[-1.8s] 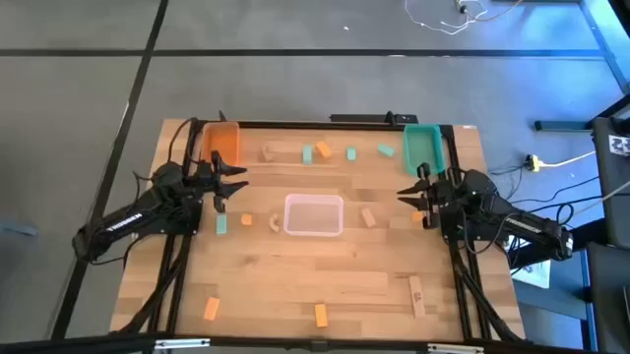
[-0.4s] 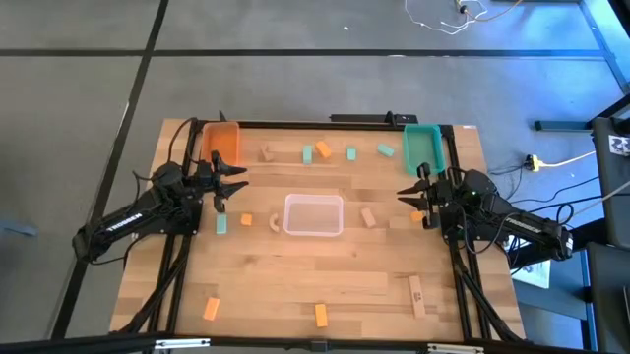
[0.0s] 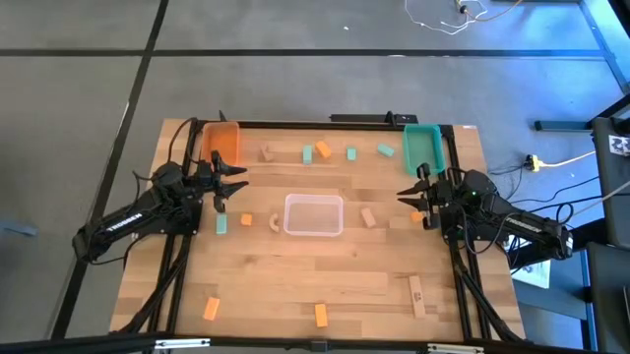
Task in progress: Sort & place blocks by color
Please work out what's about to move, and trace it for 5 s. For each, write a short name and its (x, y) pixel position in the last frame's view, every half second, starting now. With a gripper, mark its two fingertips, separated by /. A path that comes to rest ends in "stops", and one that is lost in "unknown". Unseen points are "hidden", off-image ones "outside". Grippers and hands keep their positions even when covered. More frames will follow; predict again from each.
robot's right gripper: (397, 199)/(397, 194) (397, 199)/(397, 194) (406, 185)/(406, 185) (410, 178)/(410, 178) (397, 178)/(399, 177) (388, 189)/(394, 185) (378, 194)/(389, 191) (365, 209)/(376, 204) (363, 218)/(373, 212) (360, 219)/(368, 212) (363, 216)/(368, 212)

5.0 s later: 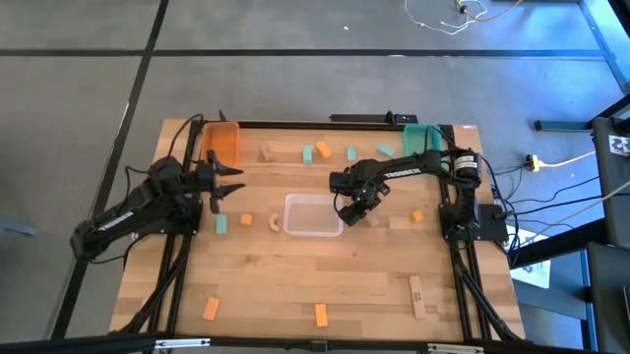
plain wooden block: (370, 217) (376, 189) (402, 166) (425, 149) (424, 155) stops
robot's left gripper: (243, 173)/(244, 184) (246, 167)/(248, 177) (256, 165)/(257, 175) (262, 164)/(264, 174) (265, 159)/(267, 169) stops
robot's right gripper: (363, 216)/(368, 212) (367, 193)/(373, 188) (394, 150)/(402, 147) (420, 146)/(427, 143) (419, 153)/(426, 150) (414, 153)/(425, 149) (397, 130)/(407, 124) (377, 144)/(384, 137) (350, 145)/(360, 143) (347, 151)/(357, 149) (346, 152)/(356, 150)

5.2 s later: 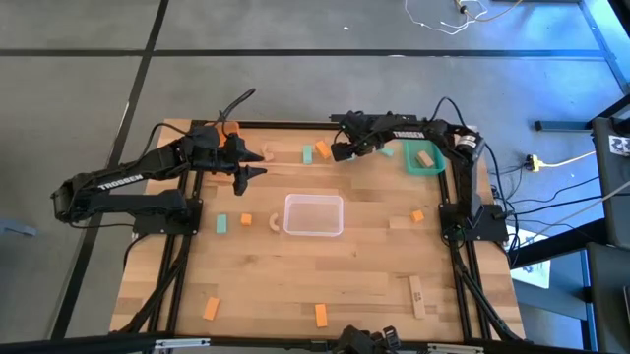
small teal block: (351, 153) hidden hidden (329, 189) (324, 207) (321, 221) stops
robot's left gripper: (264, 159)/(267, 170) (264, 159)/(267, 169) (264, 159)/(266, 170) (264, 159)/(266, 170) (263, 161)/(265, 171) (263, 161)/(265, 171) (261, 154)/(264, 165) (256, 140)/(263, 149) (264, 139)/(271, 147) (267, 148)/(275, 155) (268, 152)/(272, 161)
robot's right gripper: (346, 154)/(355, 152) (348, 156)/(354, 153) (344, 163)/(348, 158) (327, 206)/(327, 200) (323, 222)/(323, 215) (323, 215)/(323, 205) (310, 159)/(317, 151) (330, 142)/(337, 136) (347, 135)/(353, 129) stops

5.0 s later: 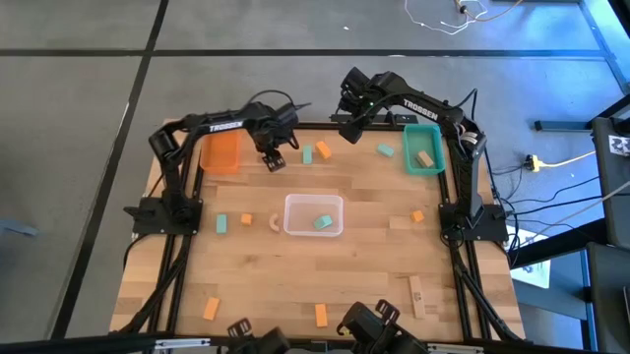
wooden wedge block: hidden hidden hidden hidden (249, 145) (233, 147) (221, 150) (221, 153) (223, 156) (223, 156) hidden
robot's left gripper: (268, 152)/(272, 161) (269, 152)/(272, 161) (269, 155)/(271, 161) (267, 158)/(268, 159) (261, 148)/(262, 149) (230, 144)/(231, 144) (227, 152)/(230, 153) (229, 154)/(231, 155) (228, 146)/(232, 148) (228, 148)/(233, 151) (245, 160)/(249, 163)

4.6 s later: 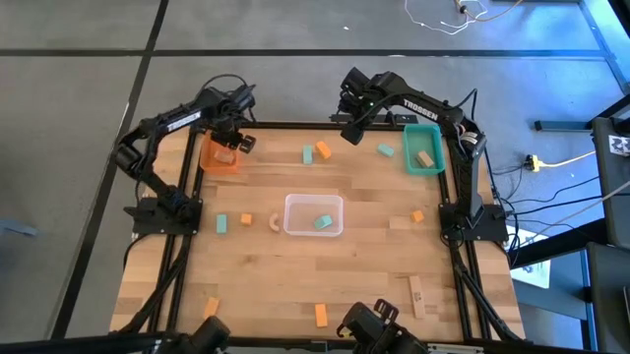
wooden arch block: (274, 222) (274, 222) (274, 222) (274, 222) (274, 222) (274, 222) (274, 222) (274, 222) (273, 223) (271, 224) (265, 211)
robot's left gripper: (229, 146)/(234, 148) (249, 166)/(252, 170) (256, 197)/(260, 200) (254, 205)/(259, 207) (254, 204)/(260, 206) (250, 206)/(263, 209) (264, 211)/(275, 213) (262, 218)/(273, 219) (266, 224)/(278, 225) (266, 223)/(278, 224) (268, 223)/(271, 223)
robot's right gripper: (351, 134)/(355, 127) (352, 141)/(355, 132) (357, 155)/(356, 148) (353, 152)/(351, 144) (340, 141)/(338, 133) (332, 134)/(330, 125) (331, 133)/(330, 124) (328, 147)/(325, 139) (331, 156)/(326, 149) stops

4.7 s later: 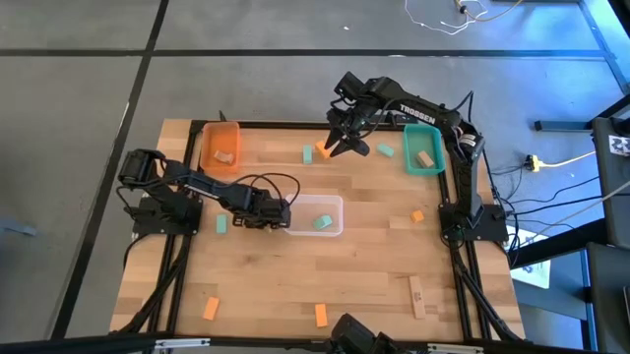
wooden arch block: (271, 224) (261, 202) (251, 179) (241, 156) (222, 140) (219, 137) (220, 138) (222, 142) (222, 139) hidden (222, 139)
robot's left gripper: (266, 224)/(276, 224) (271, 216)/(274, 216) (254, 184)/(258, 185) (222, 147)/(226, 148) (219, 134)/(223, 135) (217, 136)/(222, 137) (218, 135)/(222, 137) (215, 133)/(222, 135) (228, 142)/(234, 145) (238, 180)/(241, 186) (241, 208)/(244, 215)
robot's right gripper: (330, 156)/(326, 149) (331, 156)/(326, 149) (335, 150)/(331, 142) (336, 147)/(332, 138) (334, 145)/(330, 136) (334, 145)/(330, 136) (334, 145)/(330, 136) (334, 145)/(330, 136) (332, 149)/(328, 140) (338, 157)/(334, 148) (342, 151)/(345, 143)

